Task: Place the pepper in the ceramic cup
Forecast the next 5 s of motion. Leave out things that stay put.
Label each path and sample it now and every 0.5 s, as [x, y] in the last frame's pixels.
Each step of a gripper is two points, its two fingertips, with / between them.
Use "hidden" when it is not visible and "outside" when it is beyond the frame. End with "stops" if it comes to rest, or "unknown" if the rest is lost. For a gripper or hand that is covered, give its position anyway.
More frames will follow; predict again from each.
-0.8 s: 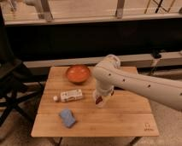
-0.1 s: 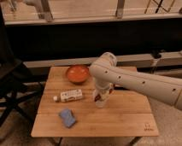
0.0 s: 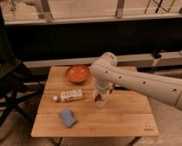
red chili pepper: [104, 95] [104, 95] [104, 95] [102, 90] [103, 91] [103, 92] [102, 94] [100, 96] stops
robot's right gripper: [102, 97]/[101, 96] [101, 97]/[101, 96] [102, 97]/[101, 96] [104, 97]/[96, 87] [106, 99]/[95, 85] stops

